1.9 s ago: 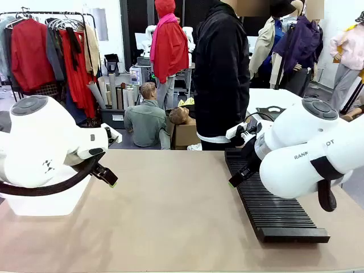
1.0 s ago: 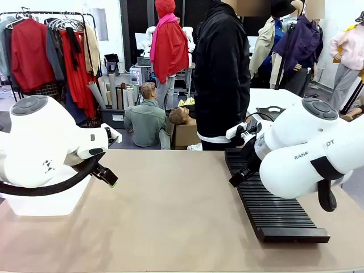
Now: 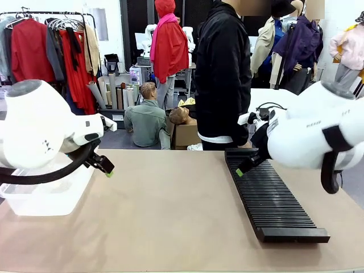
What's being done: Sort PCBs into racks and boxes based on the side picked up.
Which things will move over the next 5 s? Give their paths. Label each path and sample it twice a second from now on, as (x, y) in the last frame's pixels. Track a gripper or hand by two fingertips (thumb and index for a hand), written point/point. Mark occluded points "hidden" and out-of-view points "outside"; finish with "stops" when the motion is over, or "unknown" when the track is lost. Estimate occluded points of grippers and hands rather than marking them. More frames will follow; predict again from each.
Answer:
black tray: (290, 119) (290, 119) (290, 119) (287, 106) (266, 109) (239, 113) (202, 121) (178, 128) (178, 132) (182, 135) (183, 138)
large green circuit board: hidden hidden hidden (284, 107) (256, 112) (223, 116) (185, 123) (159, 128) (163, 129) (172, 125) (185, 118)
small green circuit board: hidden hidden hidden (279, 101) (269, 106) (248, 112) (216, 122) (194, 129) (195, 132) (199, 135) (200, 137)
hand on the left: (251, 146)/(249, 150) (271, 129)/(271, 135) (287, 119)/(290, 125) (293, 113)/(289, 118) (248, 114)/(244, 118) (202, 115)/(198, 119) (171, 114)/(163, 118) (162, 120)/(143, 123) (171, 128)/(150, 125) (174, 123)/(163, 121) (184, 114)/(182, 112)
hand on the right: outside outside outside (269, 93)/(266, 97) (270, 97)/(266, 101) (262, 103)/(259, 107) (236, 114)/(235, 120) (217, 121)/(217, 129) (219, 124)/(218, 132) (222, 127)/(222, 135) (223, 129)/(222, 137)
robot's left gripper: (110, 175)/(91, 166) (95, 155)/(77, 151) (74, 126)/(63, 130) (52, 126)/(45, 133) (41, 120)/(37, 129) stops
robot's right gripper: (256, 163)/(239, 172) (266, 149)/(251, 153) (281, 141)/(271, 138) (304, 137)/(298, 126) (311, 137)/(307, 123) stops

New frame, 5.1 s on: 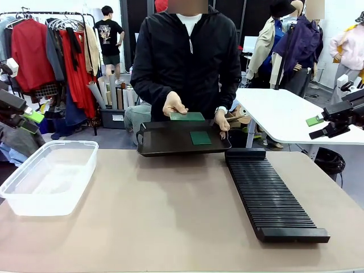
large green circuit board: (187, 117) (184, 123) (181, 129) (179, 124) (178, 125) (178, 127) (178, 130) (178, 131) (179, 133) (180, 134) (181, 135)
small green circuit board: (200, 138) (198, 138) (196, 137) (193, 137) (194, 137) (195, 138) (196, 139) (198, 139) stops
hand on the left: (187, 112)/(185, 110) (183, 117)/(184, 115) (180, 123)/(177, 123) (177, 117)/(176, 118) (176, 119)/(175, 120) (176, 121)/(175, 122) (176, 123)/(175, 124) (177, 125)/(175, 126) (177, 127)/(176, 127) stops
hand on the right: (223, 129)/(222, 137) (221, 129)/(220, 136) (218, 129)/(216, 135) (215, 127)/(214, 134) (215, 128)/(215, 134) (217, 129)/(216, 135) (219, 130)/(218, 136) stops
robot's right gripper: (310, 137)/(308, 123) (310, 137)/(308, 123) (310, 137)/(308, 123) (305, 137)/(305, 121) (288, 137)/(289, 119) (268, 140)/(270, 123) (246, 138)/(248, 121) (223, 136)/(223, 119) (208, 136)/(207, 119) (196, 135)/(196, 116) (188, 139)/(188, 121)

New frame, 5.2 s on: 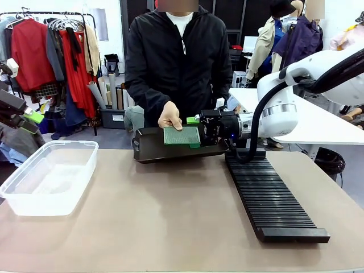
hand on the left: (180, 129)/(178, 129) (181, 129)/(179, 129) (180, 127)/(178, 128) (179, 126)/(177, 126) (179, 125)/(177, 126) (179, 125)/(177, 126) (172, 128)/(168, 130) (136, 140)/(123, 148) (131, 139)/(131, 146) stops
robot's right gripper: (187, 139)/(187, 121) (188, 137)/(188, 119) (186, 135)/(186, 121) (185, 130)/(184, 126) stops

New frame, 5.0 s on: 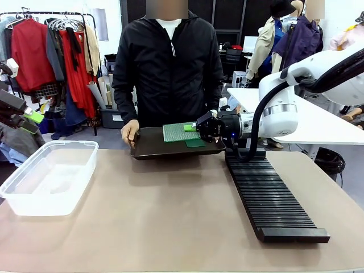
large green circuit board: (181, 132) (197, 128) (217, 130) (233, 137) (247, 143) (255, 151) (259, 157) (263, 160) (263, 160) (263, 160) (263, 164)
hand on the left: (131, 140)/(131, 147) (132, 138)/(133, 144) (130, 136)/(131, 143) stops
robot's right gripper: (185, 129)/(185, 129) (200, 124)/(200, 124) (221, 128)/(221, 127) (239, 135)/(239, 135) (253, 140)/(253, 140) (259, 150)/(259, 149) (265, 155)/(265, 155) stops

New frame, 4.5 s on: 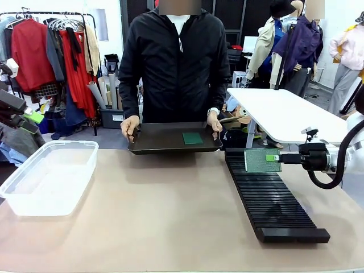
large green circuit board: (263, 160) (263, 164) (263, 167) (265, 171) (264, 175) (263, 176) stops
robot's right gripper: (266, 158)/(266, 158) (264, 158)/(265, 158) (265, 163)/(266, 163) (269, 168)/(269, 168) (268, 173)/(268, 173) stops

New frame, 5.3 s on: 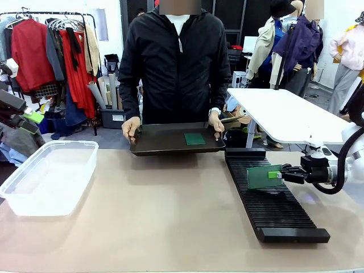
hand on the right: (218, 131)/(217, 138) (217, 130)/(217, 138) (217, 130)/(216, 138) (217, 130)/(216, 138) (217, 131)/(216, 138) (217, 132)/(216, 138) (217, 132)/(216, 139) (206, 132)/(212, 139) (182, 133)/(203, 139) (187, 134)/(206, 137) (189, 133)/(205, 133)
robot's right gripper: (269, 174)/(269, 174) (270, 174)/(270, 174) (267, 175)/(268, 175) (267, 175)/(268, 176) (267, 176)/(268, 176) (267, 179)/(269, 181) (267, 177)/(271, 182) (270, 172)/(278, 181) (273, 168)/(282, 177) stops

